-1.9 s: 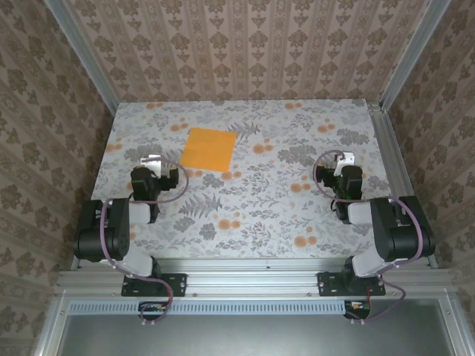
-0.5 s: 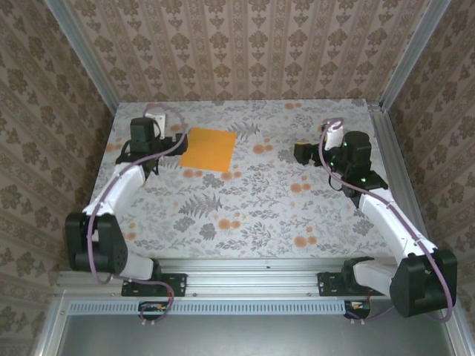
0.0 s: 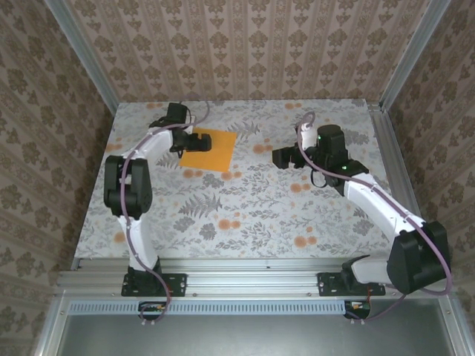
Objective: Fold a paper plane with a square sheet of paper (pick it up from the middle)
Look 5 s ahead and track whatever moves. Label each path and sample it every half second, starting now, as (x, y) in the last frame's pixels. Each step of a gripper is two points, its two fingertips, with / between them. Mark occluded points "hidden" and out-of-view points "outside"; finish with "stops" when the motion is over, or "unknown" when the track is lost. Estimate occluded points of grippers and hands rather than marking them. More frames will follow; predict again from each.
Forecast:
orange paper sheet: (209, 149) (209, 149) (217, 156) (233, 173) (244, 184) stops
robot's left gripper: (183, 148)/(206, 147) (192, 155)/(214, 155) (198, 161)/(221, 164) (219, 181)/(242, 184) (229, 195)/(253, 193) (202, 186)/(227, 184) (193, 189)/(215, 184) (188, 195)/(209, 189) (190, 196)/(210, 190) (190, 200)/(210, 194) (190, 203)/(210, 197)
robot's right gripper: (273, 153)/(295, 146) (268, 151)/(289, 147) (268, 150)/(289, 147) (271, 156)/(293, 153) (282, 173)/(304, 172) (264, 177)/(288, 178) (241, 180)/(267, 181) (234, 184)/(259, 184) (233, 185)/(257, 185) stops

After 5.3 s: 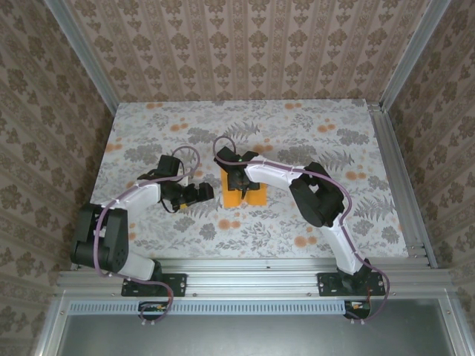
orange paper sheet: (243, 183) (241, 181) (235, 168) (239, 181) (242, 186) (245, 188) stops
robot's left gripper: (190, 204)/(211, 198) (191, 204)/(211, 198) (184, 193)/(205, 186) (200, 185)/(219, 178) (230, 185)/(240, 181) (237, 196)/(244, 194) (237, 195)/(244, 193) (238, 194)/(245, 192) (239, 191)/(246, 189) (232, 185)/(240, 183) (226, 186)/(235, 184)
robot's right gripper: (236, 186)/(252, 185) (240, 182)/(248, 181) (230, 168)/(237, 169) (240, 182)/(244, 185) (247, 192)/(252, 195) (247, 191)/(253, 194) (249, 191)/(258, 196) (251, 184)/(260, 187) stops

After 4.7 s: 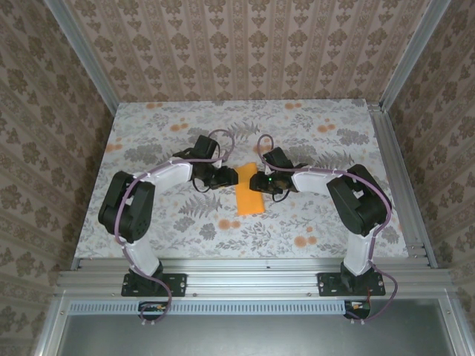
robot's left gripper: (228, 186)/(236, 184) (226, 186)/(235, 184) (223, 188)/(232, 186) (222, 188)/(231, 186) (223, 187)/(232, 185) (231, 186)/(238, 184) (238, 191)/(242, 190) stops

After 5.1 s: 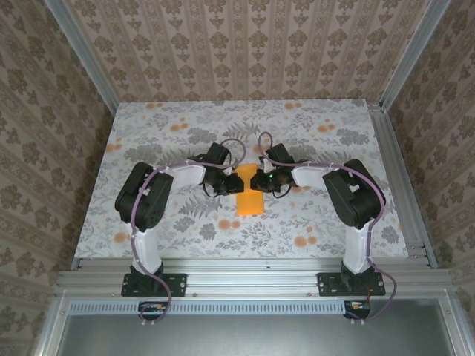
robot's right gripper: (251, 188)/(253, 188) (254, 187)/(256, 188) (250, 187)/(252, 187) (250, 188)/(251, 189) (256, 183)/(258, 184) (263, 175)/(264, 176) (251, 180)/(252, 181) (254, 177)/(255, 177) (263, 170)/(264, 171) (252, 175)/(254, 176) (253, 170)/(254, 170)

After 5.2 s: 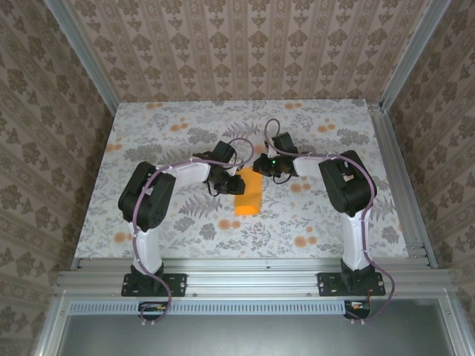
robot's right gripper: (254, 169)/(255, 170) (266, 165)/(267, 165) (254, 186)/(255, 187) (254, 191)/(256, 191) (260, 198)/(261, 199) (251, 188)/(253, 189) (251, 199)/(253, 200) (258, 210)/(259, 211) (249, 199)/(251, 199) (247, 210)/(249, 211) (255, 223)/(257, 224)

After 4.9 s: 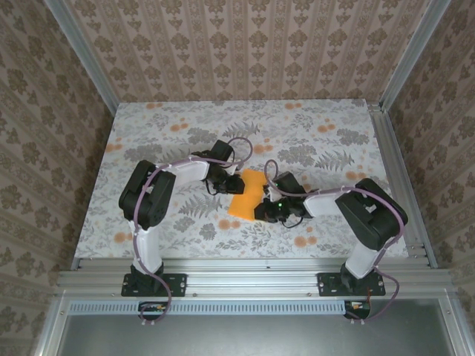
robot's left gripper: (236, 194)/(240, 194) (236, 194)/(240, 194) (235, 194)/(240, 194) (234, 194)/(239, 194) (233, 194)/(238, 194) (233, 189)/(239, 189) (221, 191)/(233, 191) (225, 204)/(236, 203) (229, 202)/(240, 201) stops
robot's right gripper: (253, 219)/(255, 220) (248, 213)/(250, 213) (245, 217)/(247, 218) (253, 225)/(256, 226) (245, 205)/(247, 206) (250, 210)/(253, 211) (252, 198)/(258, 201) (253, 197)/(260, 199) (253, 194)/(262, 197) (250, 192)/(259, 196) (246, 193)/(253, 197)

